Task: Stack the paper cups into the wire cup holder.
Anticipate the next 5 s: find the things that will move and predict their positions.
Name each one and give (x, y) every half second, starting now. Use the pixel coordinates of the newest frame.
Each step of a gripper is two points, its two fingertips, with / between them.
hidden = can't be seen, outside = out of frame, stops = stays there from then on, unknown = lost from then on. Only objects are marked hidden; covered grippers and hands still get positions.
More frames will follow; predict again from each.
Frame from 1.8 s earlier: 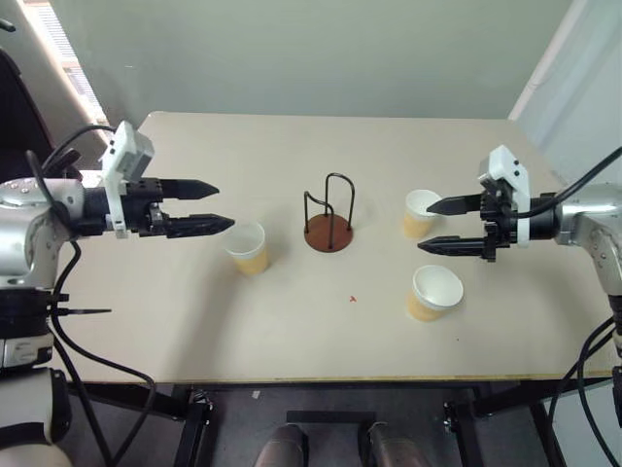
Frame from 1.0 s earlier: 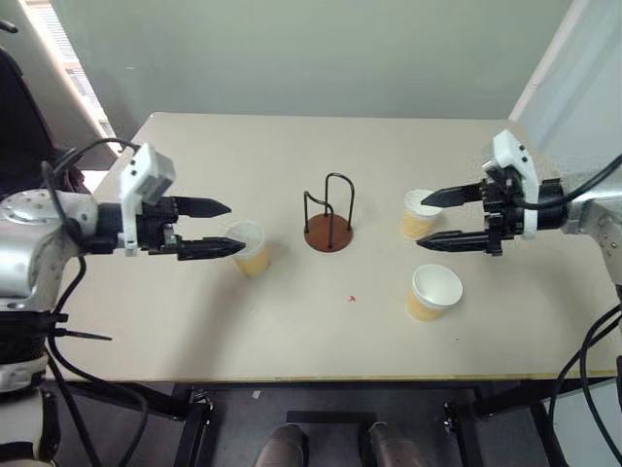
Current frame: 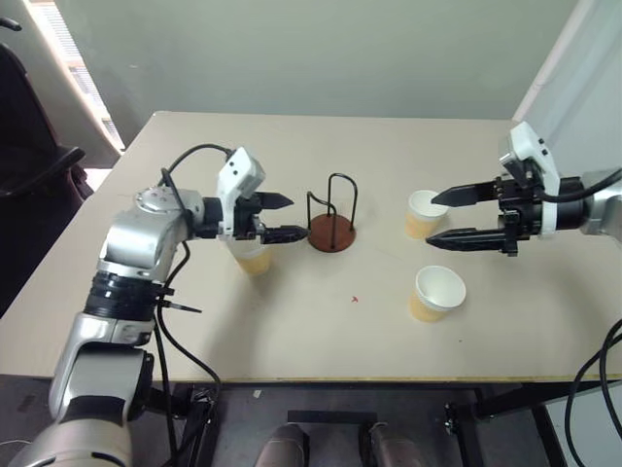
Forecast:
wire cup holder with wooden base: (331, 216) (333, 216) (335, 216) (336, 216) (342, 221) (340, 241) (349, 270) (357, 279) stops
left gripper: (294, 202)/(310, 233) (309, 205)/(326, 235) (325, 206)/(340, 232) (335, 208)/(341, 219) (343, 216)/(346, 220) (337, 232)/(339, 237) (345, 260)/(346, 267) (352, 274)/(352, 281) (337, 255)/(337, 274) (317, 228)/(316, 262) (283, 206)/(287, 245)
right gripper: (431, 201)/(425, 240) (433, 202)/(427, 241) (435, 202)/(429, 241) (436, 202)/(431, 241) (437, 202)/(431, 242) (451, 220)/(449, 262) (461, 230)/(462, 274) (464, 231)/(464, 275) (461, 216)/(459, 259) (457, 199)/(452, 239) (445, 193)/(443, 232)

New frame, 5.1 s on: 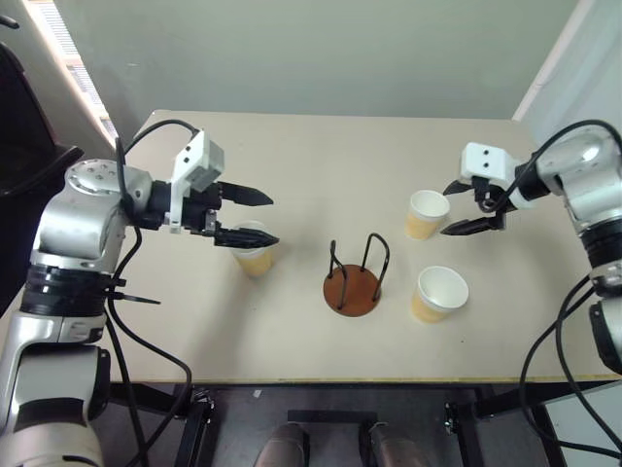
yellow and white paper cup: (426, 214) (424, 214) (424, 216) (398, 175) (363, 219) (360, 237) (348, 267) stops
left gripper: (274, 202)/(280, 240) (271, 201)/(277, 239) (266, 205)/(271, 244) (268, 210)/(268, 251) (263, 200)/(265, 240) (264, 197)/(266, 238) (263, 201)/(265, 241) (254, 216)/(255, 255) (245, 230)/(245, 270) (241, 239)/(240, 278) (255, 248)/(259, 267)
right gripper: (442, 194)/(440, 233) (431, 207)/(431, 245) (426, 216)/(422, 229) (409, 178)/(402, 194) (377, 225)/(372, 240) (370, 234)/(371, 254) (350, 228)/(370, 270) (367, 218)/(383, 261) (384, 209)/(396, 253) (394, 203)/(404, 250) (394, 194)/(403, 242)

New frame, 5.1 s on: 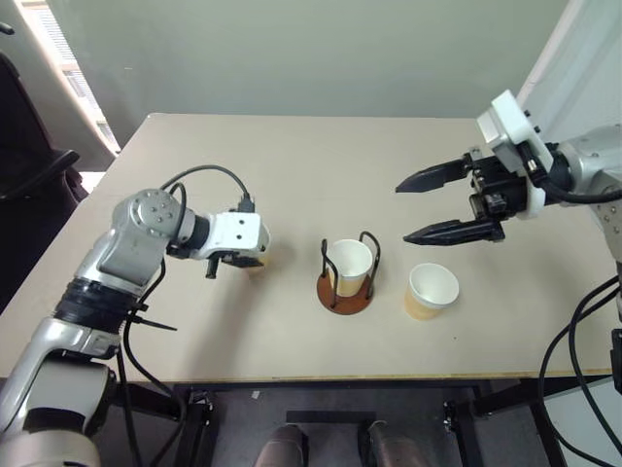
yellow and white paper cup: (249, 246) (262, 237) (295, 203) (334, 205) (352, 213) (359, 224) (363, 261) stops
yellow and white paper cup: (431, 291) (432, 291) (434, 292) (435, 292) (437, 293) (440, 294) (443, 295) (443, 295) (442, 294) (442, 294) (441, 261)
left gripper: (259, 251)/(264, 264) (267, 241)/(269, 247) (299, 206)/(301, 213) (334, 205)/(337, 213) (352, 212)/(354, 221) (359, 222)/(361, 231) (368, 237)/(362, 255) (377, 198)/(366, 248) (340, 190)/(335, 239) (303, 182)/(303, 229) (286, 175)/(288, 221)
right gripper: (395, 191)/(402, 238) (410, 176)/(418, 219) (437, 170)/(442, 214) (449, 174)/(452, 217) (451, 181)/(451, 223) (453, 182)/(452, 224) (453, 184)/(452, 226) (457, 197)/(455, 238) (447, 237)/(448, 270) (437, 278)/(440, 302) (442, 268)/(438, 282)

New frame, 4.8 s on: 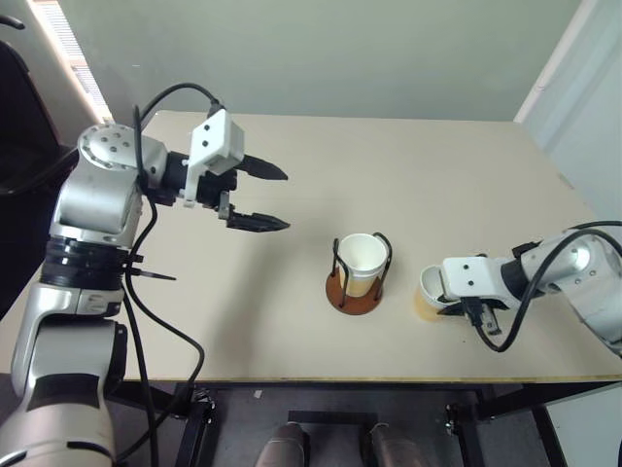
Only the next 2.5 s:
yellow and white paper cup: (441, 293) (440, 213) (401, 208) (369, 226) (363, 248) (361, 258)
left gripper: (289, 179)/(291, 226) (282, 170)/(284, 215) (284, 169)/(284, 215) (287, 171)/(286, 219) (280, 173)/(282, 219) (267, 171)/(273, 214)
right gripper: (437, 300)/(437, 312) (448, 220)/(438, 237) (413, 214)/(404, 231) (379, 232)/(377, 248) (380, 224)/(380, 246) (400, 177)/(395, 209)

